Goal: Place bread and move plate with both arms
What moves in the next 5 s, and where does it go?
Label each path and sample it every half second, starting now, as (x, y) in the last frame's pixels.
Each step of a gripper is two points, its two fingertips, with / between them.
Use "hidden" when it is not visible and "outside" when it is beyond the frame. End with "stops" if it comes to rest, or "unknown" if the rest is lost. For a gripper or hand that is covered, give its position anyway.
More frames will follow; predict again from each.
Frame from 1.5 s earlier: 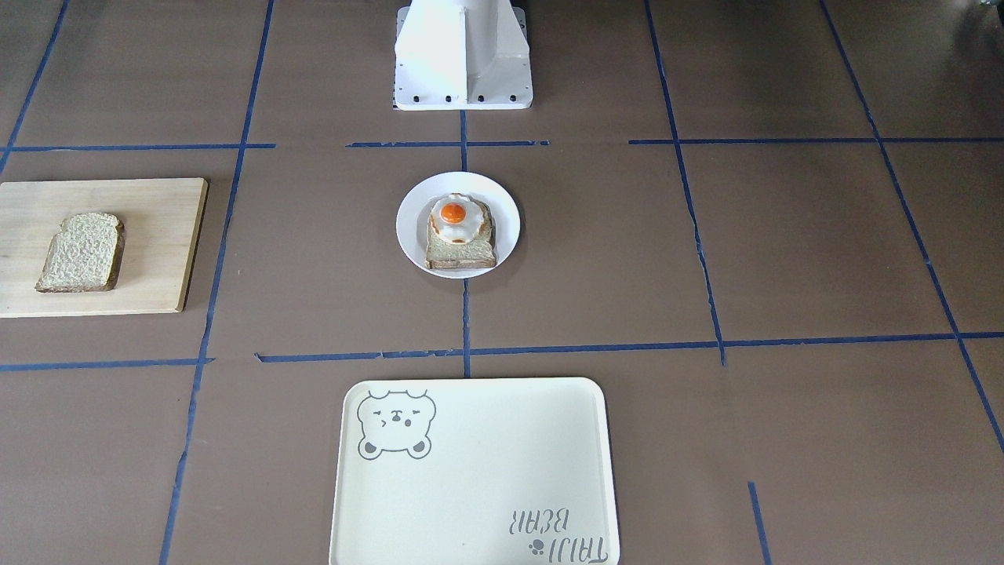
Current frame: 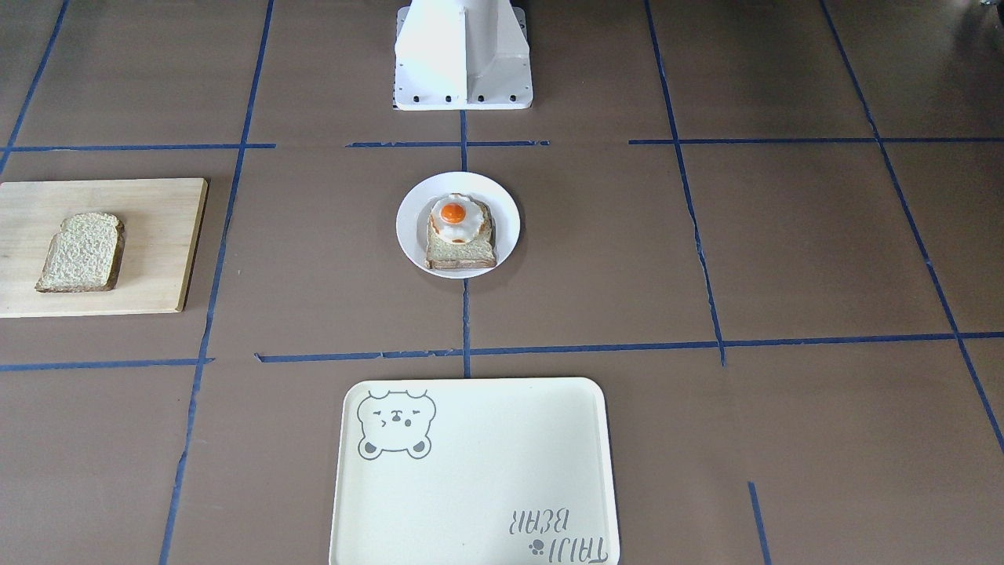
robot's right gripper: outside outside outside outside outside (53, 232)/outside (69, 244)/(16, 246) (71, 246)/(20, 247) (74, 249)/(25, 250) (71, 251)/(32, 251) (69, 252)/(41, 252)

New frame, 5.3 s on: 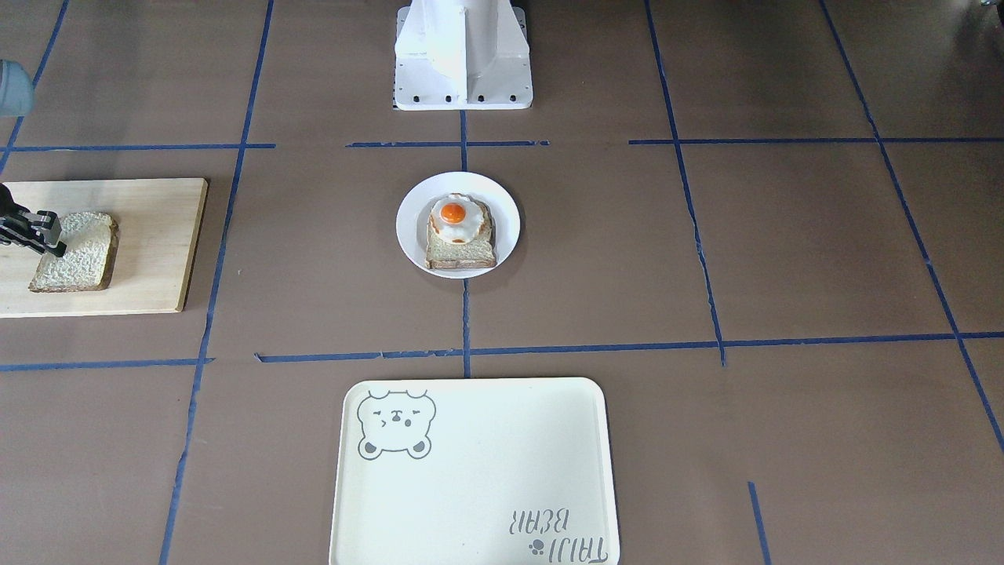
plain bread slice: (75, 253) (84, 251) (93, 249) (150, 245) (256, 239) (362, 232) (451, 209) (463, 214) (461, 222) stops
robot's right gripper: (64, 252)/(51, 252) (60, 251)/(57, 251) (67, 243)/(63, 243) (73, 231)/(72, 231) (156, 240)/(155, 240) (332, 216)/(331, 216) (428, 188)/(427, 188) (446, 195)/(445, 196) (435, 206)/(434, 206) (429, 210)/(427, 211) (440, 205)/(414, 217)

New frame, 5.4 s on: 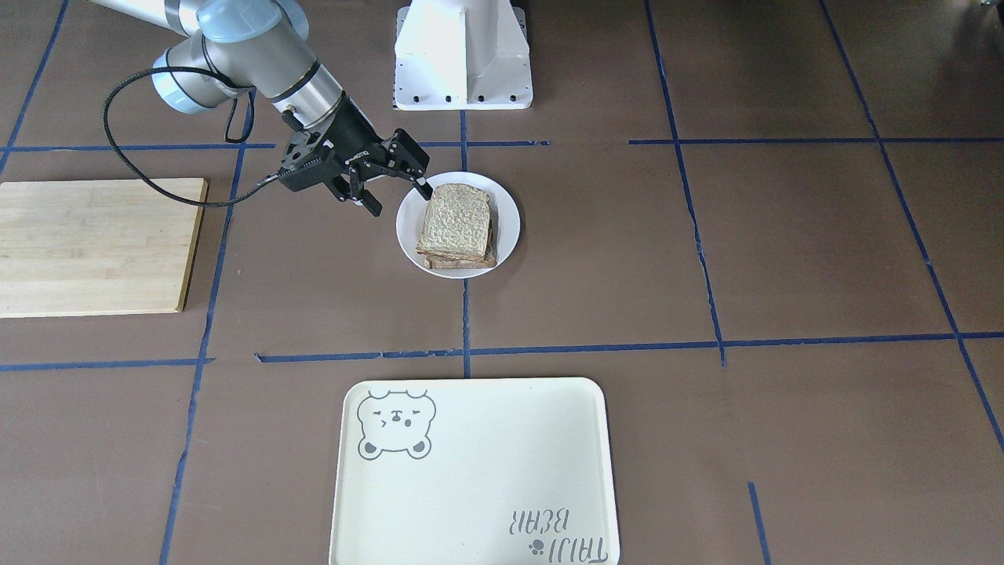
robot's left gripper: outside (916, 175)/(865, 168) (807, 219)/(763, 211) (709, 230)/(674, 224) (617, 225)/(585, 219) (563, 218)/(540, 212) (540, 221)/(518, 216) (530, 220)/(511, 217) (513, 221)/(495, 219) (507, 221)/(497, 220) (504, 220)/(495, 219)
robot's right gripper: (428, 197)/(381, 212) (357, 221)/(299, 227) (275, 238)/(207, 245) (178, 239)/(102, 253) (150, 243)/(72, 258) (149, 241)/(71, 257) (146, 241)/(69, 256) (144, 242)/(66, 257) stops

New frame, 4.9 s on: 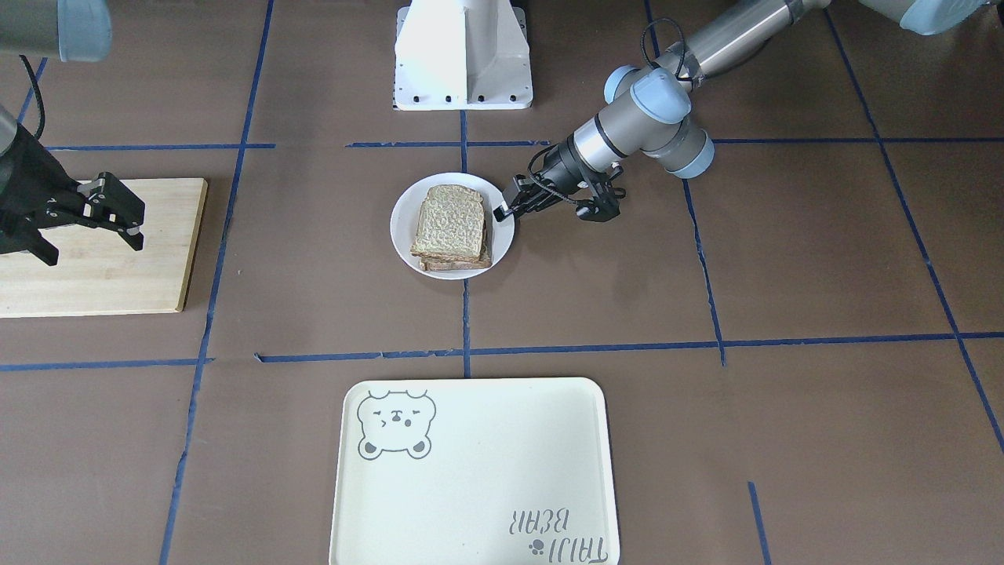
plain bread slice: (450, 224) (448, 226) (446, 227) (442, 232) (434, 236) (437, 281) (442, 334) (450, 385) (463, 431) (477, 477) (483, 497)
white round plate: (452, 226) (450, 227) (448, 229) (444, 233) (439, 234) (439, 276) (440, 327) (445, 377) (460, 422) (475, 467) (481, 486)
bread slice with egg topping: (455, 237) (454, 238) (452, 239) (449, 244) (443, 246) (447, 289) (453, 342) (461, 392) (474, 436) (488, 480) (494, 499)
robot's left gripper: (505, 220)/(496, 219) (498, 219)/(488, 218) (492, 217)/(485, 216) (486, 218)/(485, 217) (480, 215)/(479, 215) (478, 222)/(477, 222) (479, 264)/(478, 264) (476, 343)/(475, 343) (480, 405)/(478, 406) (505, 434)/(504, 436) (498, 430)/(497, 431)
robot's right gripper: (139, 245)/(61, 259) (136, 245)/(58, 260) (132, 246)/(53, 260) (129, 246)/(50, 259) (122, 246)/(43, 259) (98, 247)/(17, 260) (16, 242)/outside outside outside stops

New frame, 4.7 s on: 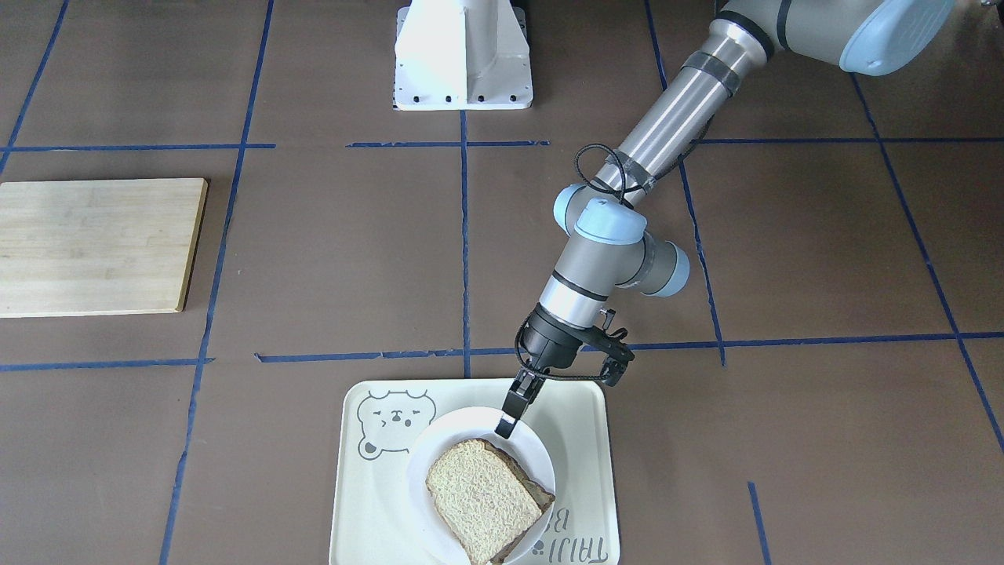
robot's left gripper: (503, 434)/(502, 435) (499, 427)/(497, 429) (526, 370)/(508, 388) (575, 295)/(531, 311) (734, 276)/(679, 286) (923, 249)/(864, 252) outside outside outside stops

